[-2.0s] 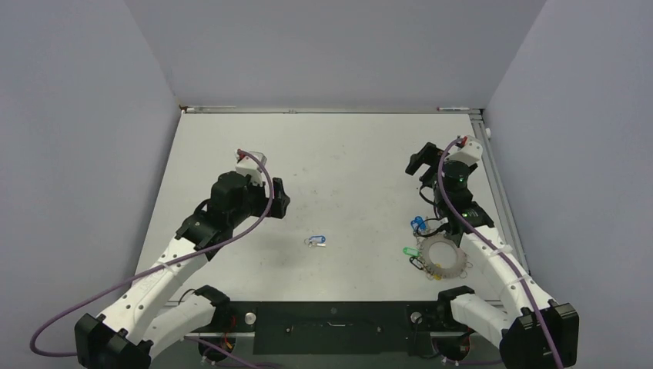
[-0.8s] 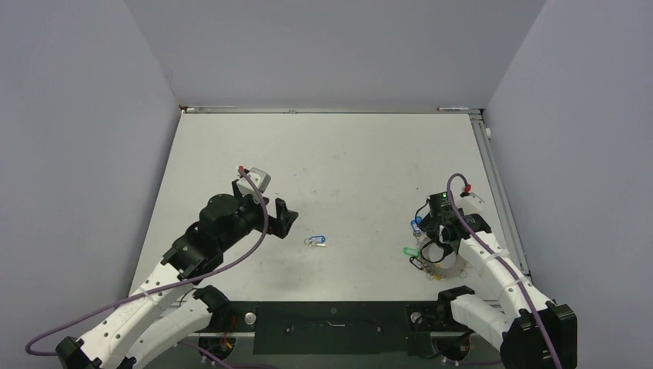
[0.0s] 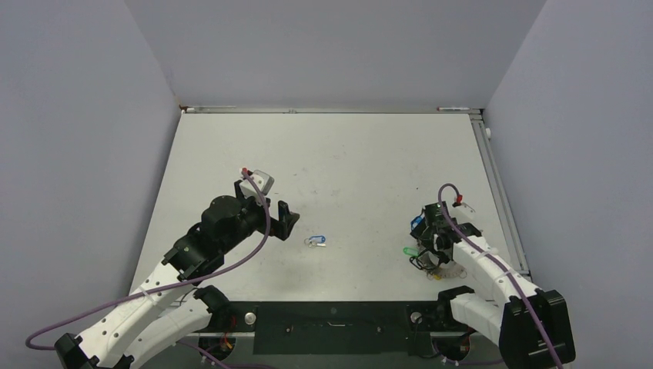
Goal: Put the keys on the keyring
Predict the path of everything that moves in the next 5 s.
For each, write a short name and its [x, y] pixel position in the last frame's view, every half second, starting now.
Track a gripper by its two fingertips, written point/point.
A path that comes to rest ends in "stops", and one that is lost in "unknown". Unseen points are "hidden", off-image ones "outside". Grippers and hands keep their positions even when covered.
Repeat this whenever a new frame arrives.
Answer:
metal ring disc with tagged keys: [441, 254] [436, 250] [397, 227] [368, 213] [360, 210] stops
robot's right gripper: [418, 236]/[438, 252] [406, 229]/[425, 242] [370, 210]/[387, 221] [333, 197]/[350, 207] [343, 198]/[370, 204] [388, 205]/[410, 210] [376, 220]/[392, 221] [375, 217]/[387, 219] [370, 221]/[382, 223] stops

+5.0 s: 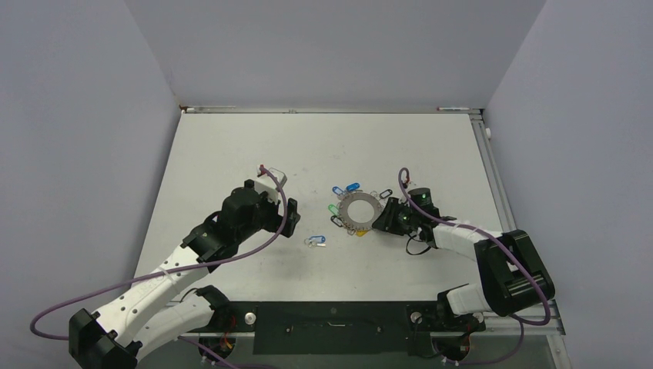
robot's right gripper: [373, 225]/[379, 226] [379, 225]/[381, 226] [385, 222]/[394, 223] [341, 205]/[350, 204] [332, 221]/[341, 219] [356, 216]/[367, 214] [324, 216]/[332, 214] [337, 229]/[345, 227] [354, 211]/[380, 210] [350, 210]/[374, 208] [341, 209]/[357, 207]

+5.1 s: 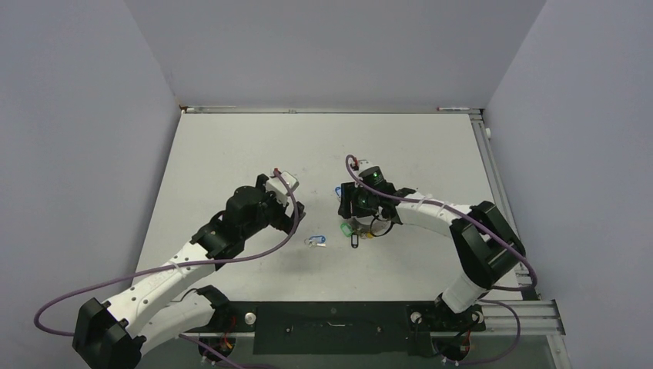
robot's left gripper: [281, 194]/[304, 213] [285, 196]/[307, 215] [287, 197]/[307, 216] [289, 198]/[309, 217] [290, 199]/[309, 218] [303, 206]/[321, 223] [339, 207]/[349, 216] [347, 215]/[352, 221] [346, 218]/[350, 223] stops
robot's right gripper: [339, 213]/[353, 210] [335, 211]/[346, 209] [336, 210]/[346, 208] [336, 211]/[346, 208] [343, 211]/[354, 209] [367, 201]/[380, 202] [399, 187]/[413, 190] [400, 194]/[413, 197] stops

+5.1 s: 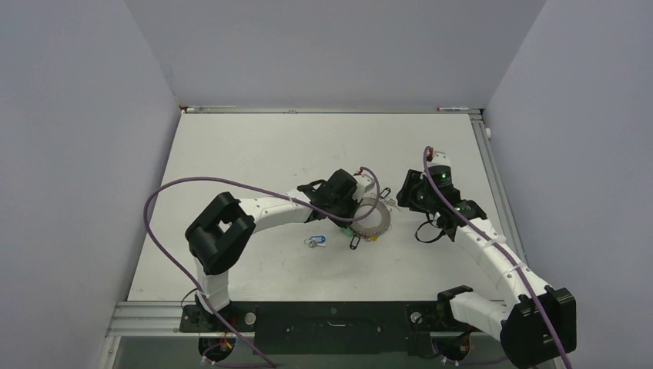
metal ring disc with tagged keys: [369, 217] [368, 224] [364, 231] [364, 231] [364, 231] [364, 231] [364, 231] [364, 231] [367, 231] [365, 234] [360, 236]
robot's left gripper: [350, 222]/[351, 223] [355, 221]/[356, 222] [357, 214]/[358, 215] [342, 223]/[354, 235] [333, 227]/[340, 246] [334, 243]/[337, 259] [341, 237]/[344, 248] [343, 234]/[346, 243] [347, 237]/[348, 240] [345, 241]/[346, 242] [339, 241]/[340, 243]

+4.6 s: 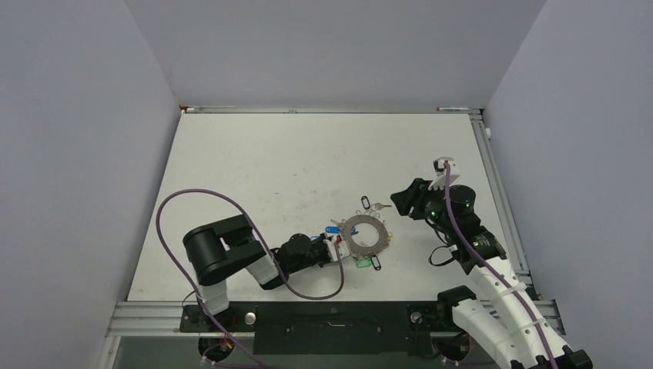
metal ring disc with tagged keys: [364, 234] [359, 236] [356, 238] stops
robot's left gripper: [344, 241]/[345, 243] [337, 240]/[337, 242] [334, 238]/[334, 240] [332, 240]/[333, 242] [332, 242]/[332, 243] [331, 242]/[332, 243] [331, 242]/[332, 244] [331, 242]/[332, 243] [331, 242]/[332, 243] [329, 236]/[329, 237] [319, 225]/[323, 231]
robot's right gripper: [392, 195]/[404, 195] [391, 196]/[403, 195] [376, 208]/[387, 205] [347, 245]/[356, 236] [340, 248]/[348, 239] [336, 250]/[343, 240] [333, 248]/[339, 239] stops

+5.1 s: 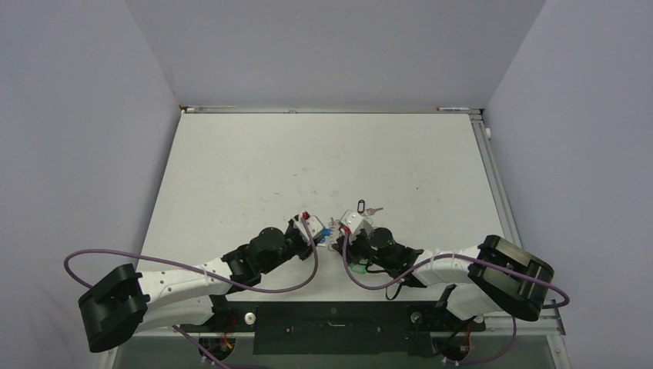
metal ring disc with tagged keys: [354, 240] [354, 240] [354, 240] [354, 240] [354, 240] [357, 239] [358, 239] [351, 241] [342, 247] [337, 250] [335, 253]
robot's left gripper: [317, 225]/[325, 234] [306, 227]/[318, 238] [273, 212]/[290, 224] [268, 214]/[285, 226] [268, 213]/[285, 226] [290, 226]/[302, 238] [311, 240]/[320, 251] [325, 237]/[332, 250] [329, 236]/[333, 247] [333, 236]/[336, 245] [336, 239]/[337, 243]

